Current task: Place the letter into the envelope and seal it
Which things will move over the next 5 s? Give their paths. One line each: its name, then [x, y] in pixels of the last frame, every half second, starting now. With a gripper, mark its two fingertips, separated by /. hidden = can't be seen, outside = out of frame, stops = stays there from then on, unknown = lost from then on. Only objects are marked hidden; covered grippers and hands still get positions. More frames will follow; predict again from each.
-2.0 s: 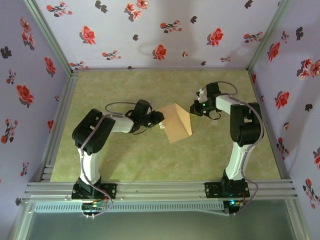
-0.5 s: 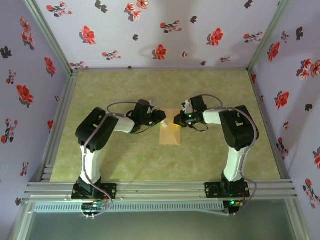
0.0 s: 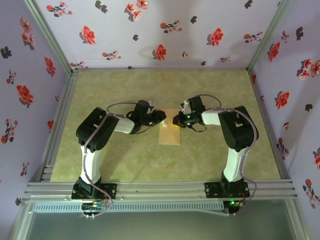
robot's right gripper: [172, 124]/[172, 124] [173, 124]/[173, 124] [173, 120]/[173, 120] [173, 126]/[173, 126] [171, 125]/[171, 125] [170, 126]/[170, 126] [170, 126]/[170, 126] [170, 127]/[171, 127] [173, 127]/[173, 127] [178, 128]/[179, 128] [175, 130]/[175, 130]

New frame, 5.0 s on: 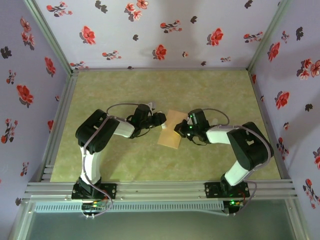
brown paper envelope: [173, 129] [173, 129] [169, 128] stops
robot's left gripper: [164, 119]/[166, 118] [164, 119]/[166, 118] [164, 119]/[166, 118] [164, 120]/[166, 119] [162, 123]/[165, 122] stops
robot's right gripper: [175, 130]/[175, 130] [173, 131]/[173, 132] [168, 132]/[169, 132] [168, 132]/[169, 132] [171, 132]/[172, 132] [177, 130]/[177, 130] [170, 130]/[170, 130] [169, 132]/[169, 132] [169, 132]/[169, 132] [170, 122]/[170, 122] [169, 122]/[169, 122]

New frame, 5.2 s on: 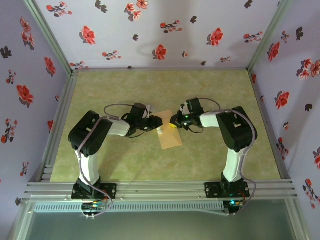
white glue stick: [158, 125] [158, 125] [158, 125] [158, 125] [158, 125] [158, 125] [157, 120] [154, 106] [155, 96] [157, 92] [157, 92]
robot's left gripper: [161, 125]/[163, 123] [161, 125]/[163, 123] [161, 125]/[163, 123] [161, 125]/[163, 123] [161, 125]/[164, 123] [161, 125]/[164, 124] [159, 119]/[162, 119] [153, 104]/[156, 104] [160, 90]/[161, 89] stops
robot's right gripper: [169, 123]/[169, 123] [169, 123]/[169, 124] [169, 122]/[169, 122] [167, 122]/[167, 122] [168, 124]/[168, 124] [169, 124]/[169, 124] [171, 119]/[175, 122] [176, 95]/[189, 101] [179, 99]/[187, 102] [163, 104]/[170, 105] [159, 102]/[163, 103]

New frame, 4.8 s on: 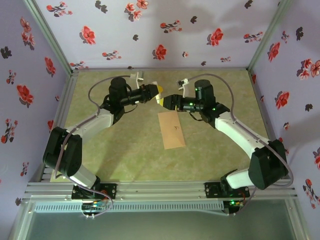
white glue stick: [157, 92] [157, 92] [157, 93] [157, 93] [156, 94] [154, 98] [153, 98] [154, 96] [155, 93] [156, 90] [155, 90]
robot's left gripper: [161, 90]/[162, 89] [162, 90]/[163, 89] [162, 90]/[163, 89] [162, 90]/[163, 89] [161, 92]/[163, 90] [156, 97]/[159, 95] [159, 99]/[161, 96] [157, 89]/[159, 87] [160, 86]/[161, 85] stops
robot's right gripper: [160, 102]/[165, 103] [158, 101]/[161, 102] [157, 101]/[160, 102] [158, 102]/[160, 102] [157, 103]/[160, 103] [154, 107]/[157, 106] [154, 106]/[164, 104] [164, 100]/[171, 102] [160, 99]/[163, 101] [157, 98]/[159, 100] [157, 98]/[158, 99]

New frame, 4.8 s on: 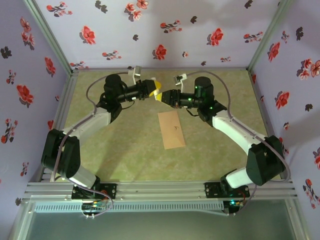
white glue stick: [156, 89] [155, 91] [152, 96] [151, 98] [153, 95] [155, 91] [157, 89] [157, 89] [157, 89] [155, 90] [153, 95]
robot's left gripper: [160, 86]/[161, 85] [159, 88]/[160, 86] [157, 94]/[159, 91] [154, 98]/[156, 95] [160, 97]/[162, 94] [160, 88]/[161, 85] [161, 88]/[161, 85] [161, 86]/[161, 84] [161, 86]/[161, 84] [160, 87]/[161, 85] [159, 95]/[162, 92]
robot's right gripper: [157, 98]/[158, 99] [156, 99]/[158, 99] [154, 103]/[157, 103] [152, 106]/[155, 105] [154, 103]/[162, 101] [170, 101]/[176, 103] [163, 100]/[166, 103] [158, 96]/[161, 98] [157, 97]/[158, 98] [156, 98]/[158, 98] [155, 105]/[158, 104]

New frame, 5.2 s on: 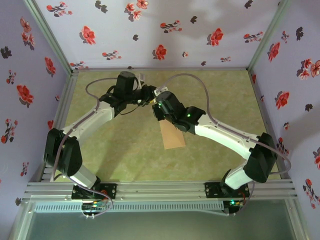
white glue stick: [153, 97] [154, 98] [158, 95] [158, 91] [158, 89] [157, 89] [157, 89] [157, 88] [156, 88] [154, 89] [151, 95]
robot's left gripper: [159, 96]/[161, 94] [161, 97]/[163, 95] [163, 93]/[165, 90] [162, 85]/[162, 83] [162, 86]/[162, 84] [162, 87]/[162, 85] [161, 87]/[162, 85] [161, 85]/[161, 83] [160, 85]/[161, 83] [159, 86]/[161, 84] [156, 93]/[158, 91]
robot's right gripper: [155, 106]/[159, 105] [156, 107]/[162, 105] [161, 100]/[170, 98] [162, 101]/[166, 102] [158, 96]/[162, 98] [158, 95]/[160, 97] [158, 95]/[161, 97] [158, 95]/[161, 97] [158, 96]/[160, 97] [155, 97]/[157, 97] [153, 104]/[155, 103]

